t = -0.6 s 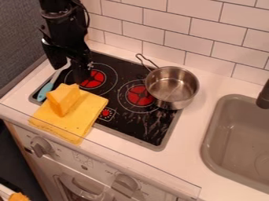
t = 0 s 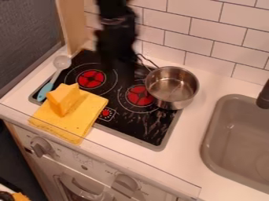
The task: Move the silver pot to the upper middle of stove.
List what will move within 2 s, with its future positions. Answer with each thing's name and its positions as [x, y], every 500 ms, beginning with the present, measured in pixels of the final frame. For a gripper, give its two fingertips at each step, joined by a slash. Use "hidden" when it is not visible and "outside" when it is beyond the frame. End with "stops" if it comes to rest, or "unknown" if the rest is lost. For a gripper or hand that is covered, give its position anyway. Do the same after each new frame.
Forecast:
silver pot: [171, 87] [171, 87] [171, 87] [151, 73] [130, 59]
black robot gripper: [107, 71]/[127, 86] [160, 91]/[176, 111] [169, 101]/[179, 118] [153, 86]/[162, 98] [138, 71]/[144, 78]

